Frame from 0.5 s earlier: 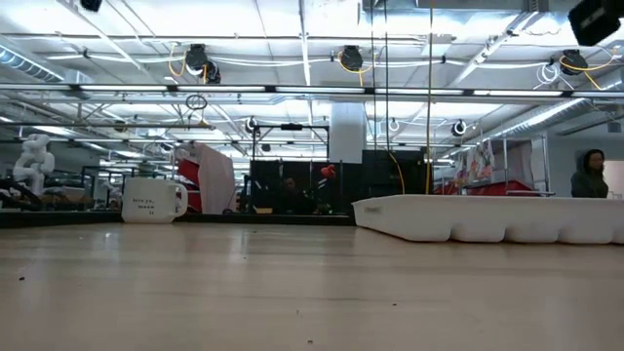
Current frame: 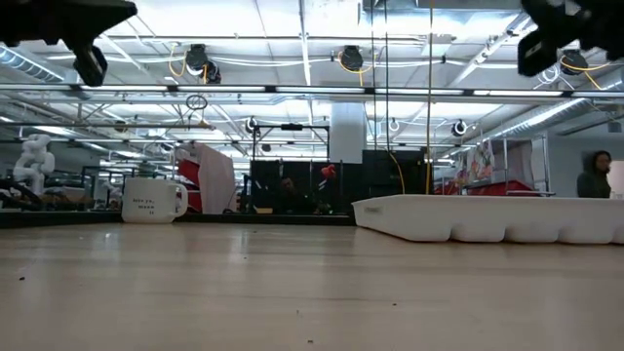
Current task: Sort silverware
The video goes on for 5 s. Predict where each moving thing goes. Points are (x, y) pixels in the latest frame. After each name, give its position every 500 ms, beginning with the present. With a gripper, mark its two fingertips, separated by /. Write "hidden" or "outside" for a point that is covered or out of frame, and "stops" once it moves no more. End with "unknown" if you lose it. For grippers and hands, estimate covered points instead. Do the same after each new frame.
robot's left gripper: (138, 3)/(137, 0) (140, 67)/(139, 64) (142, 70)/(141, 68) stops
robot's right gripper: outside (529, 20)/(510, 35) (526, 45)/(508, 59) (520, 67)/(504, 80) stops

